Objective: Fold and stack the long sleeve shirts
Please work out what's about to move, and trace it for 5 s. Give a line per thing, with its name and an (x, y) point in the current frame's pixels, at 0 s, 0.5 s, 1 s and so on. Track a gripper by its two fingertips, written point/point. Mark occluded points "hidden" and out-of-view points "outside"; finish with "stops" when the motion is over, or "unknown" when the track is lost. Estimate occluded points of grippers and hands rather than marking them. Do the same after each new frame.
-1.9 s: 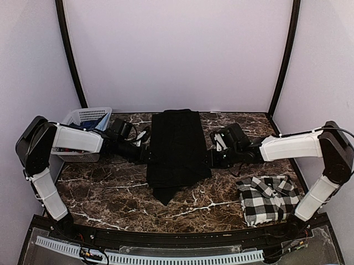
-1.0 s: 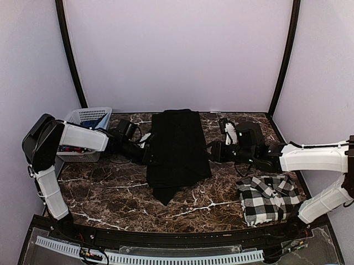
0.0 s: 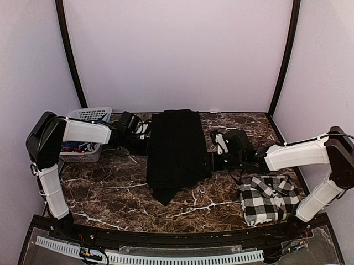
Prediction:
robot's left gripper: (154, 152)/(154, 152) (152, 148)/(155, 148) (160, 146)/(166, 146) (187, 172)/(192, 172) (186, 180)/(191, 180) (186, 179)/(191, 179) (178, 157)/(183, 156) (167, 156)/(172, 155) (167, 163)/(172, 162) (166, 164)/(171, 163) (162, 160)/(168, 159)
robot's right gripper: (198, 162)/(209, 161) (201, 157)/(208, 157) (199, 184)/(207, 182) (202, 171)/(210, 170) (197, 161)/(204, 160) (196, 158)/(199, 158) (198, 158)/(198, 158) (197, 149)/(198, 149) (198, 142)/(198, 142) (200, 142)/(200, 142) (198, 142)/(205, 142)

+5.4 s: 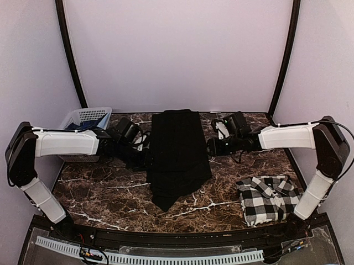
black button-up shirt: (177, 157) (177, 157) (177, 156) (177, 153) (178, 149) (178, 144) stops
robot's left gripper: (151, 169)/(159, 167) (147, 187)/(156, 184) (153, 188)/(159, 186) (158, 187)/(158, 187) (160, 156)/(160, 156) (158, 152)/(160, 150) (153, 150)/(160, 140) (155, 141)/(162, 131) (150, 139)/(158, 131) (153, 140)/(156, 137) (159, 147)/(162, 144)
robot's right gripper: (203, 151)/(212, 151) (202, 171)/(211, 170) (202, 176)/(208, 175) (205, 176)/(205, 176) (204, 151)/(204, 151) (198, 143)/(200, 143) (197, 135)/(206, 137) (188, 147)/(197, 147) (179, 143)/(187, 143) (174, 150)/(182, 149) (187, 145)/(195, 145)

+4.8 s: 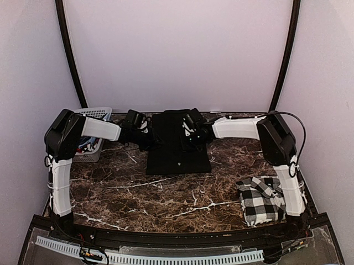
robot's left gripper: (160, 146)/(163, 143) (156, 145)/(159, 143) (152, 142)/(158, 139) (162, 161)/(168, 159) (150, 172)/(156, 169) (138, 177)/(145, 175) (141, 178)/(146, 176) (142, 178)/(147, 176) (145, 177)/(148, 176) stops
robot's right gripper: (180, 148)/(188, 147) (196, 146)/(202, 146) (200, 144)/(206, 145) (194, 163)/(200, 163) (205, 174)/(211, 174) (208, 176)/(213, 176) (209, 175)/(212, 175) (208, 175)/(211, 175) (208, 174)/(210, 174) (206, 167)/(211, 167) (207, 172)/(212, 172)

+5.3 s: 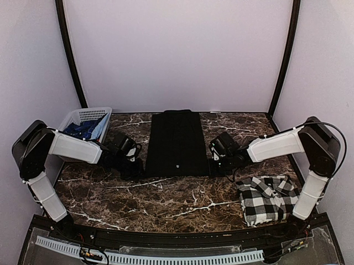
black button-up shirt: (177, 145) (177, 145) (179, 149) (178, 153) (179, 146) (179, 146) (176, 181) (178, 183) (178, 176) (179, 169) (179, 166)
robot's left gripper: (145, 177)/(147, 176) (146, 177)/(147, 177) (145, 179)/(145, 179) (140, 179)/(140, 179) (150, 130)/(150, 129) (158, 133)/(158, 133) (154, 166)/(155, 166) (146, 160)/(146, 160) (148, 151)/(148, 151) (148, 144)/(148, 144) (145, 140)/(155, 137)
robot's right gripper: (206, 173)/(210, 174) (206, 174)/(209, 174) (210, 177)/(210, 177) (213, 175)/(213, 175) (204, 125)/(204, 125) (202, 134)/(202, 134) (208, 174)/(209, 175) (212, 163)/(212, 163) (209, 154)/(209, 154) (211, 147)/(211, 147) (203, 138)/(212, 139)

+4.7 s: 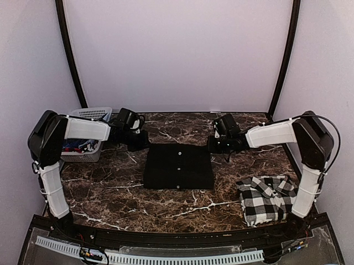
robot's left gripper: (150, 145)/(150, 145) (144, 139)/(154, 135) (159, 159)/(164, 158) (160, 169)/(164, 168) (157, 171)/(162, 170) (152, 166)/(156, 165) (142, 168)/(148, 167) (145, 166)/(153, 163) (150, 165)/(155, 163) (154, 165)/(154, 165) (147, 168)/(148, 168)
robot's right gripper: (208, 147)/(209, 147) (198, 140)/(208, 140) (183, 149)/(188, 149) (181, 146)/(187, 146) (185, 133)/(192, 133) (199, 148)/(204, 148) (195, 145)/(201, 145) (195, 158)/(202, 158) (200, 159)/(208, 158) (210, 146)/(219, 145) (218, 152)/(228, 152)

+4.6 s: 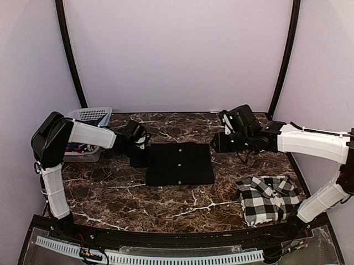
black button-up shirt: (180, 165) (176, 167) (171, 169) (162, 163) (151, 154) (144, 148) (141, 145) (149, 149) (156, 152) (156, 148) (157, 148)
robot's left gripper: (153, 165)/(154, 165) (146, 168)/(147, 168) (143, 166)/(144, 166) (142, 159)/(143, 158) (145, 128)/(146, 128) (146, 126)/(146, 126) (151, 128)/(152, 128) (161, 136)/(162, 135) (166, 139)/(166, 139) (166, 133)/(166, 133) (170, 131)/(170, 131)
robot's right gripper: (211, 144)/(220, 144) (217, 153)/(226, 153) (203, 167)/(208, 167) (196, 172)/(198, 172) (164, 168)/(165, 168) (152, 166)/(153, 166) (141, 163)/(142, 164) (156, 158)/(158, 160) (170, 158)/(173, 159) (157, 156)/(160, 158) (147, 153)/(150, 155)

